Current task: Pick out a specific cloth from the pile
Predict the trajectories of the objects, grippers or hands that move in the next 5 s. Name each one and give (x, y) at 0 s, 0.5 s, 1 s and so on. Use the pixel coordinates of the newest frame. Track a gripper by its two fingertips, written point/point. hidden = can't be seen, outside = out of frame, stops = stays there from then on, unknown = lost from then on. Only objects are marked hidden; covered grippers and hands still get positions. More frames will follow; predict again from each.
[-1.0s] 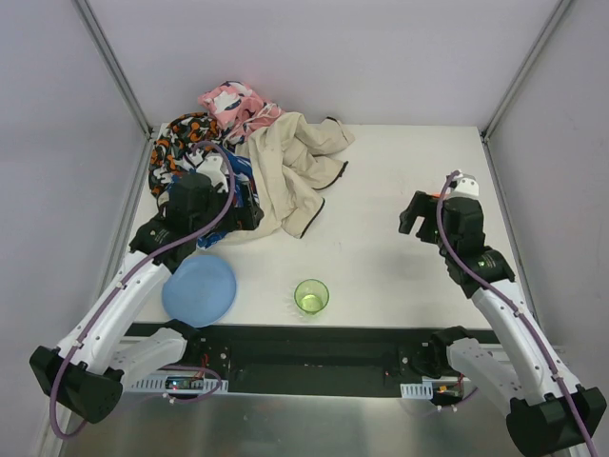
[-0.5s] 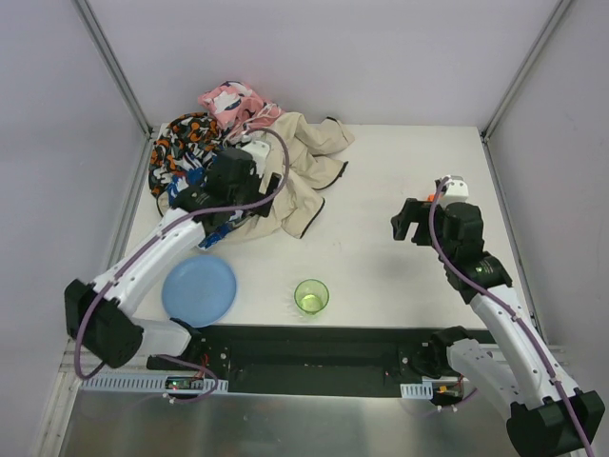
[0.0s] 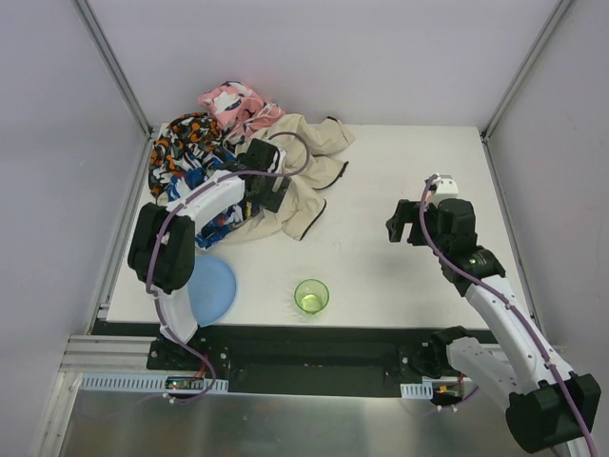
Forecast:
teal cloth: hidden hidden hidden (249, 181) (247, 179) (245, 178) (246, 179) (279, 177) (340, 157) (393, 128) (389, 152)
beige cloth with black trim: (285, 175) (289, 170) (284, 149) (264, 125) (263, 124) (261, 123) (260, 123) (255, 127) (253, 133) (256, 137) (255, 139)
pink patterned cloth: (239, 110) (236, 109) (229, 104) hidden hidden hidden hidden hidden hidden (216, 100) (214, 100)
black and orange patterned cloth: (185, 152) (184, 151) (177, 146) (166, 142) (165, 143) (164, 143) (164, 144) (162, 143) (158, 142) (157, 140) (160, 135)
blue patterned cloth: (215, 196) (215, 192) (205, 182) (186, 170) (186, 170) (185, 171) (184, 171) (180, 172) (174, 175) (176, 181) (179, 186)
left gripper: (276, 210)/(288, 181) (273, 196)/(282, 175) (249, 156)/(255, 148) (214, 122)/(220, 117) (212, 124)/(219, 118) (210, 125)/(217, 119) (209, 127)/(215, 121) (204, 130)/(210, 124) (200, 142)/(208, 133) (199, 157)/(215, 141) (189, 165)/(210, 147)
right gripper: (393, 241)/(413, 245) (386, 239)/(405, 242) (360, 225)/(380, 228) (298, 200)/(320, 205) (272, 192)/(290, 201) (246, 184)/(260, 198) (244, 186)/(253, 196) (291, 166)/(296, 175) (357, 109)/(362, 122) (401, 82)/(405, 96) (402, 117)/(409, 126)

